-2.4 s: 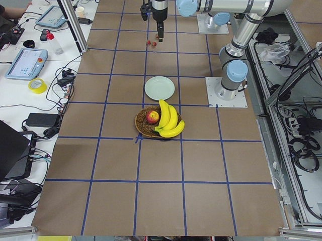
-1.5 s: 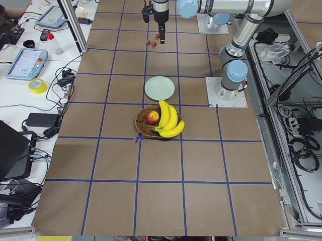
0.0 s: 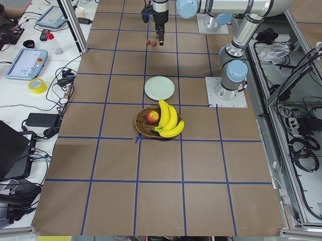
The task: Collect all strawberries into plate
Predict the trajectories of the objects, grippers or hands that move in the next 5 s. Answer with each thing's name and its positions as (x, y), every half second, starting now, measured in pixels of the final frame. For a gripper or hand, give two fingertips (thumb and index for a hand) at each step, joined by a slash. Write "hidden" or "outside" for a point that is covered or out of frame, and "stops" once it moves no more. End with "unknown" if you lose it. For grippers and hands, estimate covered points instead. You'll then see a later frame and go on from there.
red strawberry: (157, 36) (157, 36) (157, 36) (157, 36) (158, 37) (158, 43) (159, 50) (159, 54) stops
robot's right gripper: (158, 34)/(159, 27) (157, 39)/(159, 32) (158, 39)/(159, 35) (158, 39)/(159, 36) (157, 38)/(158, 36) (160, 45)/(160, 43) (160, 55)/(161, 53) (160, 56)/(161, 52) (156, 53)/(158, 47) (149, 45)/(152, 38) (148, 45)/(151, 39)

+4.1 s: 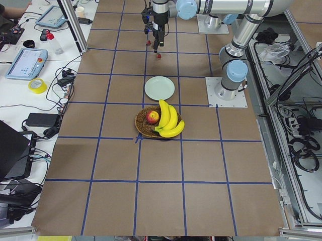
red strawberry: (148, 43) (148, 43) (148, 43) (148, 43) (147, 43) (148, 45) (154, 54) (158, 60) stops
robot's right gripper: (155, 53)/(158, 46) (148, 44)/(152, 37) (148, 45)/(151, 39) (149, 46)/(151, 42) (148, 44)/(149, 42) (149, 48)/(149, 46) (157, 58)/(157, 56) (159, 62)/(159, 60) (159, 62)/(159, 56) (157, 54)/(157, 47) (155, 47)/(156, 40)

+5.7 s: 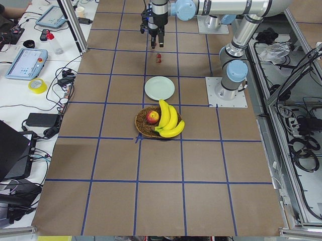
red strawberry: (154, 44) (154, 45) (153, 46) (155, 51) (158, 59) (159, 63) (159, 65) stops
robot's right gripper: (153, 49)/(155, 42) (153, 47)/(154, 44) (152, 47)/(153, 45) (154, 53)/(154, 51) (157, 62)/(158, 59) (159, 66)/(159, 64) (159, 67)/(160, 62) (160, 61)/(160, 53) (153, 39)/(154, 32) (148, 16)/(149, 9) (147, 4)/outside

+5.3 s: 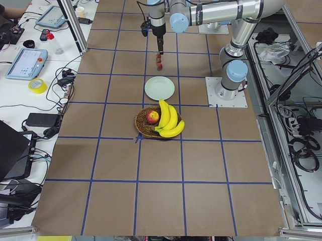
red strawberry: (159, 67) (159, 67) (159, 67) (159, 67) (159, 67) (159, 66) (158, 64) (157, 74) (157, 86) (158, 94) (158, 95)
robot's left gripper: (162, 55)/(161, 45) (162, 60)/(163, 50) (163, 67)/(164, 58) (161, 69)/(162, 60) (160, 70)/(162, 61) (161, 69)/(162, 66) (159, 67)/(160, 64) (156, 73)/(157, 70) (157, 89)/(158, 86) (159, 93)/(159, 84) (153, 74)/(153, 64)
robot's right gripper: (148, 0)/outside outside outside stops

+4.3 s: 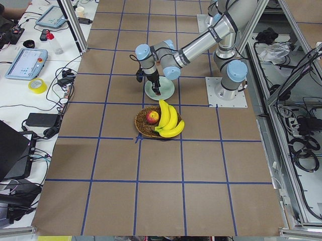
red strawberry: hidden hidden hidden (158, 61) hidden hidden (157, 60) (154, 65) (150, 72) (151, 80) (151, 88)
robot's left gripper: (159, 93)/(159, 88) (155, 82)/(155, 72) (155, 66)/(154, 56) (158, 64)/(155, 55) (160, 67)/(157, 58) (161, 66)/(158, 58) (159, 63)/(158, 60) (155, 67)/(154, 64) (151, 75)/(150, 72) (155, 83)/(154, 80) (157, 84)/(155, 77)

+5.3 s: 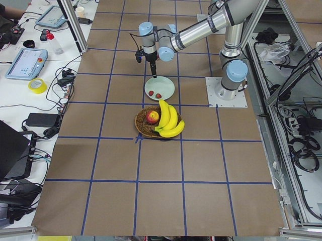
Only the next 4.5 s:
red strawberry: hidden hidden (158, 56) (158, 56) (158, 56) (158, 56) (155, 55) (154, 65) (153, 76) (152, 84)
human hand: outside outside outside outside outside outside (16, 10)/(19, 12) (18, 13)/(20, 15) (21, 17)/(22, 19) (22, 19)/(23, 22)
robot's left gripper: (155, 78)/(154, 70) (156, 61)/(155, 52) (156, 57)/(155, 48) (157, 59)/(156, 51) (159, 62)/(159, 53) (160, 60)/(159, 55) (156, 57)/(155, 54) (153, 67)/(153, 64) (151, 79)/(151, 76) (155, 87)/(155, 84)

